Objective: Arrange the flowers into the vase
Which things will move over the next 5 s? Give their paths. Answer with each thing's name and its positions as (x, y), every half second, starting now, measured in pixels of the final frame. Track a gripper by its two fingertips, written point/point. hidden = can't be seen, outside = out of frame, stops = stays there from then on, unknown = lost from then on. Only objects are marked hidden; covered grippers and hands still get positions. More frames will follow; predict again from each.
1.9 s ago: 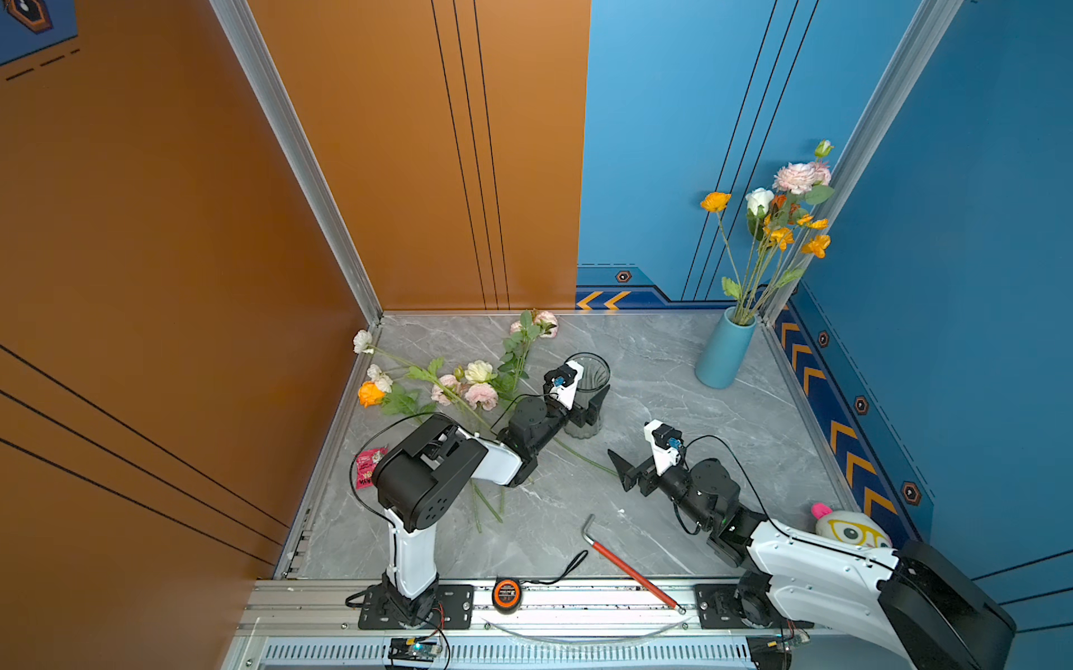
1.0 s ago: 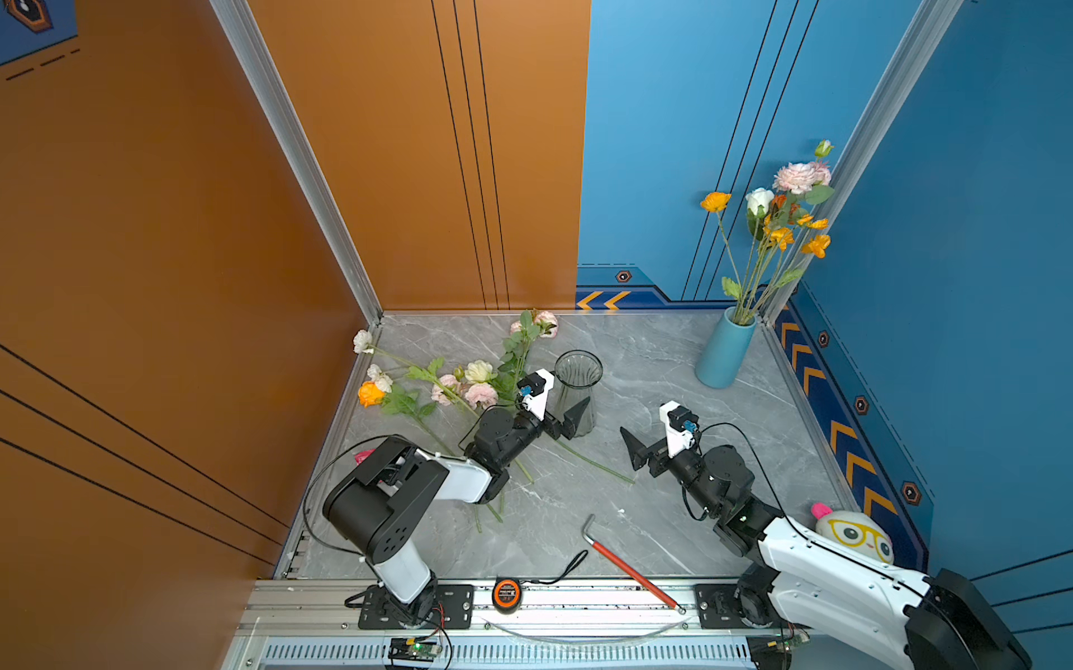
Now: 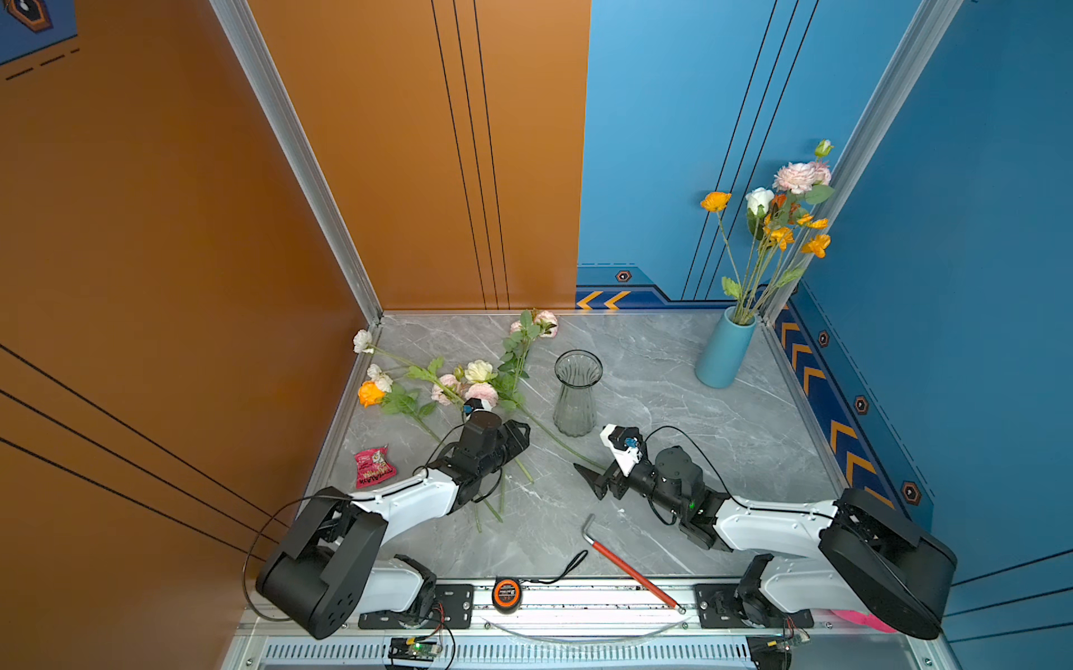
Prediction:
cream rose: (533, 417) (533, 417) (529, 409) (510, 363) (498, 287) (529, 235) (539, 216) (549, 237) (587, 307) (573, 307) (570, 307)
robot's left gripper: (515, 438)/(529, 428) (532, 428)/(541, 418) (538, 418)/(539, 417) (518, 392)/(519, 392) (496, 310)/(498, 311) (540, 273)/(542, 274) (547, 260)/(549, 260) (558, 278)/(560, 279) (584, 346)/(588, 347) (577, 354)/(589, 360) (509, 345)/(532, 347)

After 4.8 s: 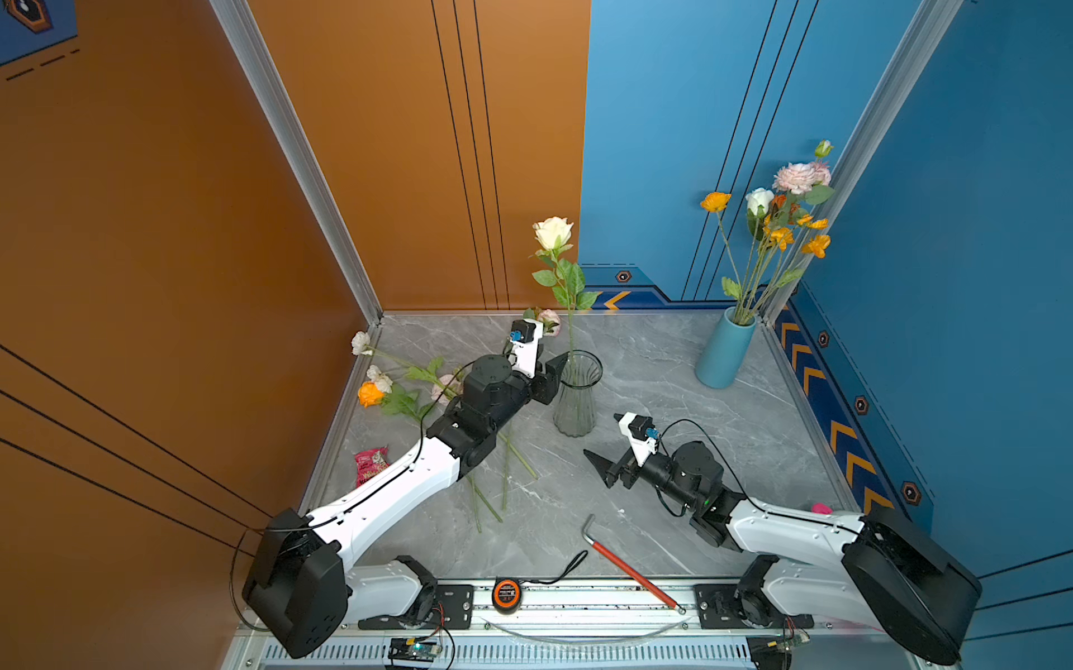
leafy pink flower spray: (518, 382) (518, 382) (518, 382) (520, 383) (503, 357) (486, 288) (597, 206) (636, 194) (645, 258) (638, 291) (641, 298)
robot's left gripper: (543, 347)/(565, 355) (503, 395)/(521, 395) (512, 392)/(525, 392) (515, 400)/(521, 400) (504, 388)/(505, 388) (465, 344)/(467, 344) (574, 291)/(577, 293) (610, 266)/(612, 267) (607, 314)/(609, 316) (603, 339)/(604, 341) (591, 341)/(601, 349)
robot's right gripper: (585, 451)/(614, 417) (565, 472)/(590, 434) (561, 475)/(585, 437) (561, 475)/(585, 437) (562, 473)/(587, 434) (564, 468)/(589, 431) (567, 463)/(593, 427) (572, 458)/(599, 423) stops

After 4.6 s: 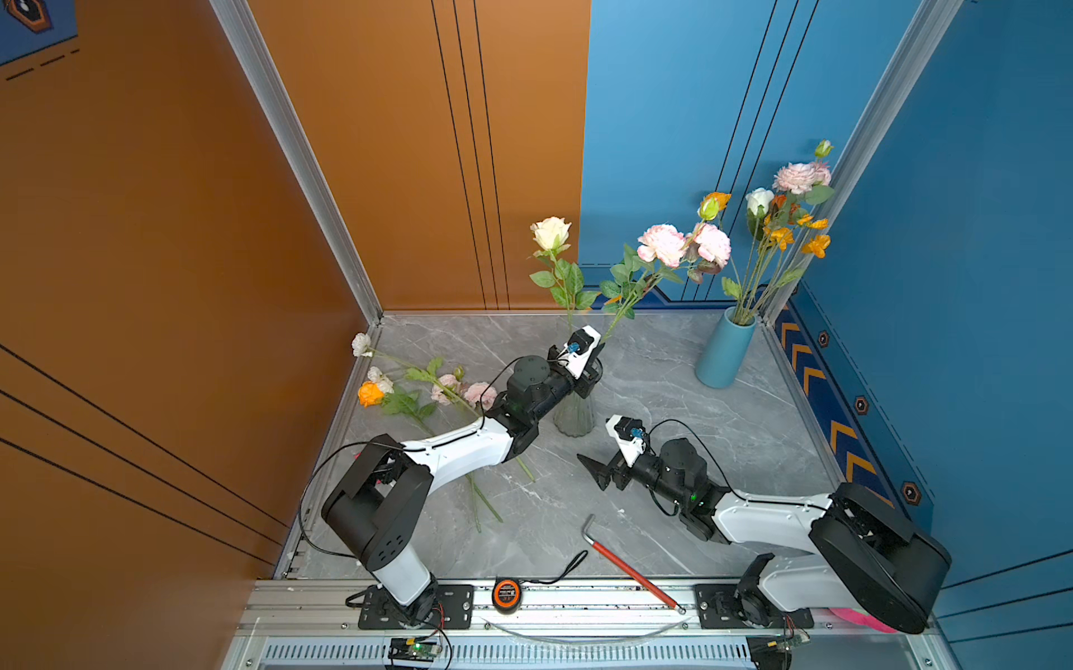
white flower spray: (433, 384) (433, 384) (433, 384) (433, 384) (433, 384) (433, 384) (433, 384) (433, 384) (431, 374) (438, 341) (461, 284)
robot's left gripper: (601, 342)/(603, 343) (590, 343)/(600, 351) (555, 339)/(575, 349) (464, 387)/(478, 378) (467, 420)/(473, 410) (467, 417)/(471, 410) (470, 417)/(473, 410) (473, 411)/(476, 406) (473, 406)/(474, 404) (471, 383)/(472, 382) (489, 354)/(491, 354)
robot's right gripper: (579, 455)/(607, 422) (579, 455)/(607, 422) (575, 460)/(602, 426) (558, 477)/(583, 437) (558, 475)/(583, 436) (558, 474)/(584, 435) (558, 474)/(584, 435) (559, 474)/(584, 436) (559, 474)/(585, 435) (565, 463)/(592, 427) (578, 452)/(607, 419)

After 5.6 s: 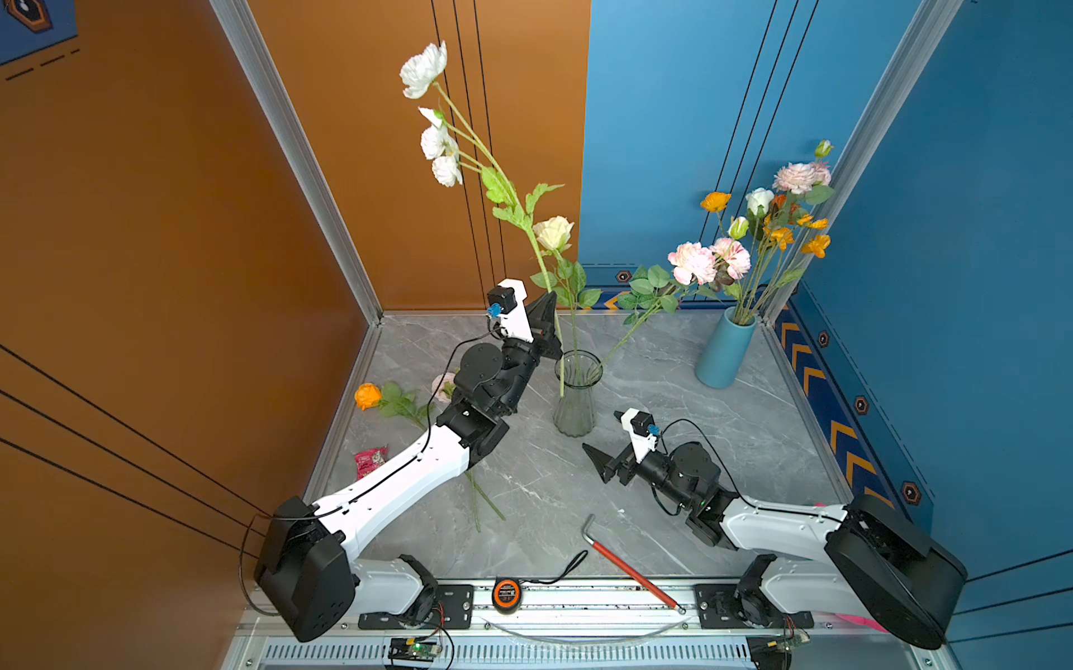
white flower spray: (498, 193) (518, 183) (535, 244) (529, 278) (511, 293) (492, 309) (481, 321) stops
robot's left gripper: (553, 293)/(555, 294) (579, 276)/(581, 277) (573, 310)/(575, 310) (574, 343)/(580, 344) (564, 345)/(584, 350) (542, 340)/(583, 349) (546, 353)/(583, 364) (527, 382)/(563, 396) (464, 435)/(506, 434) (455, 459)/(480, 456) (470, 451)/(478, 450)

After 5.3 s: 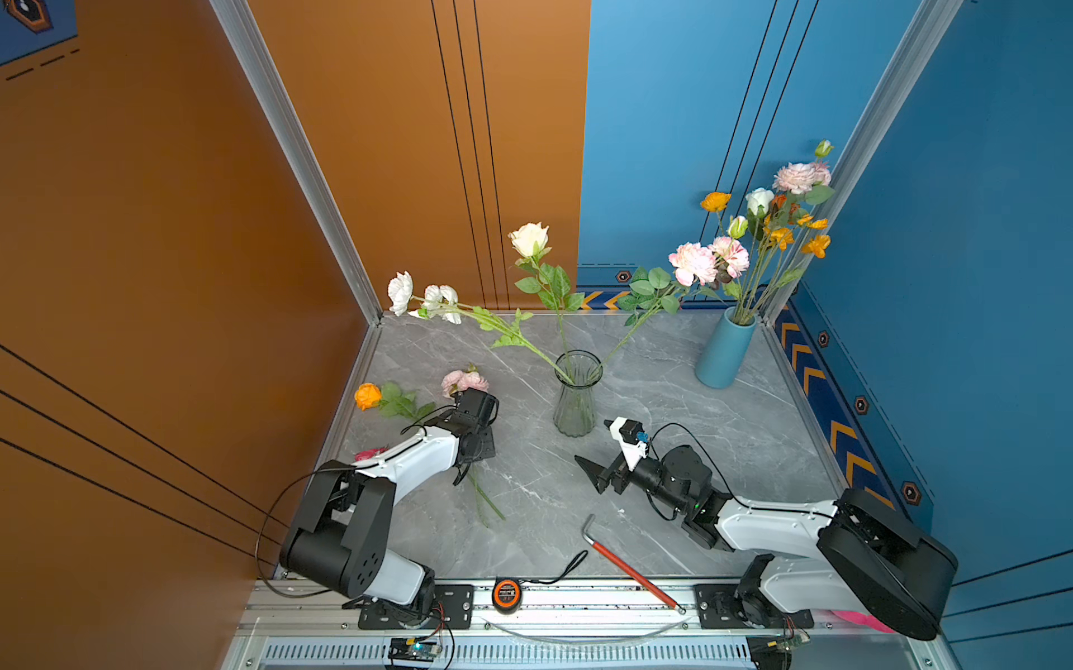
pink flower stem with bud: (469, 420) (411, 381) (418, 334) (525, 278) (595, 251) (605, 273) (604, 307) (594, 319) (584, 332) (588, 332) (595, 329)
robot's left gripper: (471, 448)/(474, 447) (420, 436)/(422, 435) (383, 384)/(386, 383) (515, 322)/(518, 323) (590, 290)/(593, 291) (598, 304)/(601, 306) (592, 339)/(596, 341) (582, 347)/(595, 353) (576, 347)/(585, 350) (575, 341)/(594, 348) (565, 348)/(599, 369)
robot's right gripper: (576, 457)/(604, 424) (576, 457)/(604, 424) (575, 457)/(603, 424) (575, 458)/(602, 424) (581, 447)/(612, 415) (594, 433)/(628, 403) (591, 437)/(624, 407) stops

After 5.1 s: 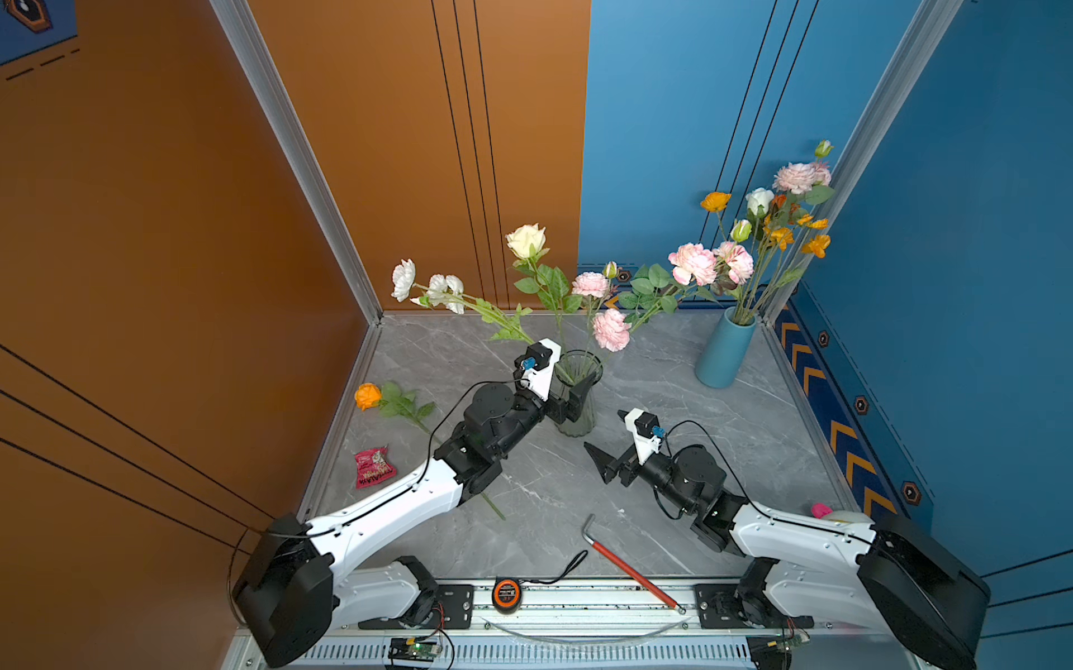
orange rose: (419, 427) (419, 427) (419, 427) (420, 426) (422, 426) (420, 404) (415, 367) (404, 321) (428, 248) (412, 249) (329, 288)
robot's left gripper: (557, 351)/(594, 374) (455, 407)/(484, 402) (435, 452)/(448, 442) (425, 450)/(435, 441) (431, 444)/(440, 436) (435, 436)/(442, 429) (440, 426)/(441, 425) (437, 353)/(438, 353) (480, 299)/(482, 299) (420, 295)/(422, 295) (354, 333)/(356, 332)
robot's right gripper: (585, 444)/(618, 414) (569, 464)/(598, 429) (567, 464)/(596, 429) (567, 466)/(595, 428) (567, 466)/(594, 429) (567, 467)/(594, 429) (568, 464)/(596, 427) (575, 454)/(604, 420) stops

